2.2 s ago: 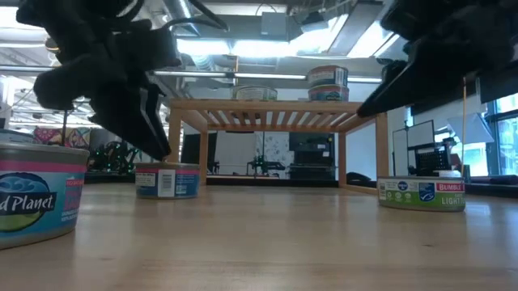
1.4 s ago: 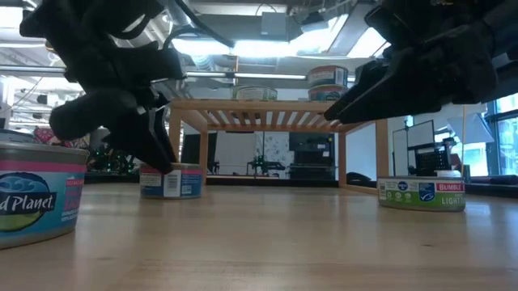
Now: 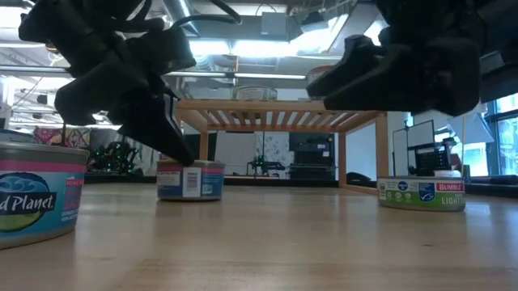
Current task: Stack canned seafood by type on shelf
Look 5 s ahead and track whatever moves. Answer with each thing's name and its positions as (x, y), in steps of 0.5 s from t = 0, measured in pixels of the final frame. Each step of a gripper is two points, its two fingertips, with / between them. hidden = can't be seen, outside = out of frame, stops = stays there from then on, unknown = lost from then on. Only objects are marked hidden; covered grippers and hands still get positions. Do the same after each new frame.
blue and pink salmon can: (190, 180) (193, 178) (196, 176) (202, 172) (208, 169) (218, 165) (224, 162) (232, 145) (244, 116) (292, 61) (340, 31)
robot's left gripper: (190, 162)/(190, 162) (194, 158)/(194, 158) (201, 151)/(201, 151) (203, 149)/(203, 149) (213, 139)/(213, 139) (220, 131)/(220, 131) (225, 123)/(225, 123) (224, 112)/(224, 107) (206, 38)/(202, 22) (186, 26)/(178, 8) (184, 29)/(177, 12)
robot's right gripper: (323, 107)/(307, 94) (271, 138)/(263, 113) (232, 164)/(229, 129) (235, 184)/(230, 145) (235, 183)/(230, 145) (234, 184)/(229, 146) (233, 179)/(229, 152) (235, 173)/(232, 147) (250, 131)/(246, 107) (296, 74)/(293, 54) (344, 40)/(342, 21)

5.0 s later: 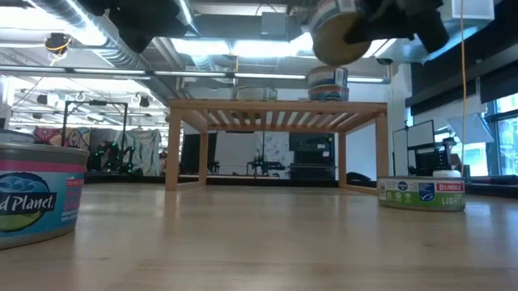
blue and pink salmon can: (340, 31) (358, 44) (355, 74) (354, 83) (347, 86) (341, 88) (335, 88) (334, 88) (332, 89) stops
blue and pink salmon can: (327, 78) (327, 78) (327, 78) (323, 79) (320, 82) (316, 85) (313, 86) stops
blue and pink salmon can: (329, 96) (329, 96) (329, 96) (324, 97) (320, 99) (316, 101) (313, 103) stops
robot's right gripper: (344, 40)/(342, 21) (361, 53)/(360, 32) (358, 81)/(355, 62) (356, 92)/(352, 74) (343, 98)/(339, 83) (337, 108)/(332, 91) (331, 105)/(327, 90) (330, 104)/(329, 89) (327, 109)/(328, 90) (322, 102)/(320, 86) (319, 91)/(316, 79)

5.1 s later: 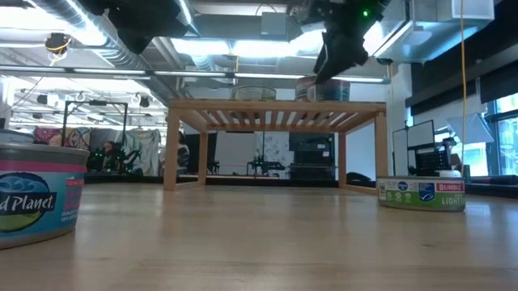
green and white tuna can: (2, 150) (2, 150) (2, 150) (2, 150) (2, 150) (2, 150) (2, 150) (2, 150) (5, 150) (30, 152) (57, 153)
robot's left gripper: (184, 30)/(177, 11) (175, 22)/(165, 1) outside outside outside outside outside outside outside (24, 139)/outside (79, 142)/(63, 140)
robot's right gripper: (317, 85)/(315, 73) (308, 49)/(305, 40) outside outside outside/(295, 26) (174, 5)/(186, 20) (76, 55)/(102, 35) (73, 90)/(98, 67) (75, 96)/(99, 71) stops

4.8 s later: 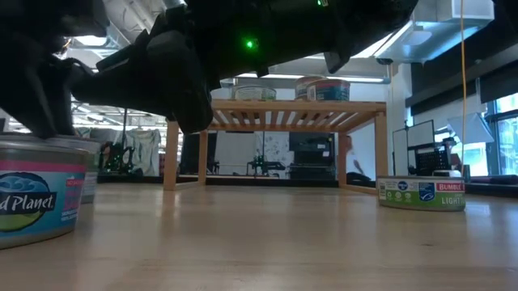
green and white tuna can: (53, 153) (65, 153) (65, 153) (65, 153) (68, 153) (71, 153) (74, 153) (76, 153) stops
green and white tuna can: (49, 188) (63, 188) (63, 188) (63, 188) (66, 188) (69, 188) (72, 188) (74, 188) stops
robot's left gripper: (63, 142)/(44, 140) (87, 129)/(70, 125) (80, 116)/(63, 112) (53, 122)/(32, 117) (60, 144)/(41, 145) (54, 146)/(51, 146) (53, 146)/(52, 147) (56, 147)/(43, 147) (56, 147)/(53, 147) (56, 144)/(56, 145) (59, 137)/(59, 137)
robot's right gripper: (74, 93)/(98, 69) (91, 105)/(114, 79) (100, 124)/(118, 94) (99, 124)/(118, 93) (99, 123)/(118, 93) (99, 123)/(118, 93) (114, 134)/(130, 104) (114, 132)/(130, 103) (113, 132)/(130, 103) (104, 132)/(119, 102) (109, 140)/(119, 105)

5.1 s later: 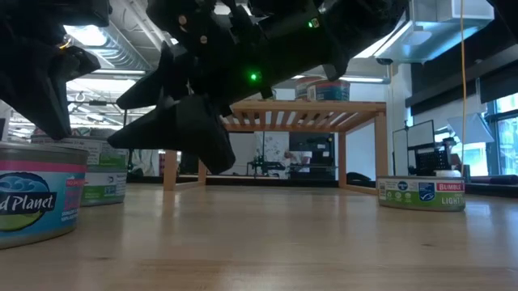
green and white tuna can: (80, 152) (90, 145) (100, 138) (102, 137) (105, 135) (106, 134) (106, 132) (107, 127) (112, 105) (138, 71) (216, 31)
green and white tuna can: (79, 188) (85, 187) (91, 187) stops
robot's left gripper: (60, 136)/(60, 136) (78, 131)/(78, 131) (92, 118)/(92, 118) (92, 117)/(92, 117) (95, 114)/(95, 114) (100, 109)/(100, 109) (101, 104)/(100, 104) (103, 74)/(89, 60) (85, 50)/(73, 36) (64, 53)/(48, 41) (73, 54)/(59, 45)
robot's right gripper: (111, 143)/(119, 106) (113, 144)/(120, 106) (120, 149)/(126, 112) (126, 151)/(130, 114) (126, 170)/(126, 128) (123, 159)/(128, 118) (124, 150)/(125, 129) (127, 148)/(129, 127) (125, 119)/(129, 98) (154, 85)/(152, 67) (229, 31)/(228, 18)

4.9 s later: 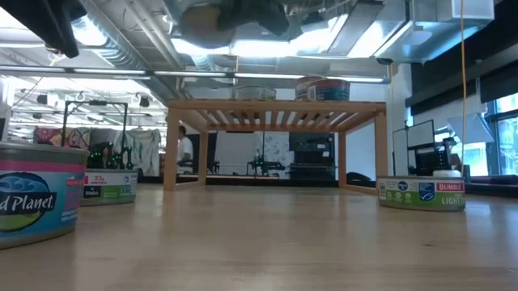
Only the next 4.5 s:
green and white tuna can: (207, 24) (244, 55) (252, 75) stops
robot's left gripper: (72, 54)/(59, 45) (76, 53)/(65, 44) (84, 52)/(72, 44) stops
robot's right gripper: (219, 30)/(217, 16) (252, 60)/(251, 49) (258, 76)/(256, 66) (258, 80)/(255, 71) (256, 82)/(254, 73) (253, 82)/(251, 73) (253, 82)/(250, 73) (256, 87)/(252, 72) (258, 86)/(253, 71) (263, 83)/(257, 70)

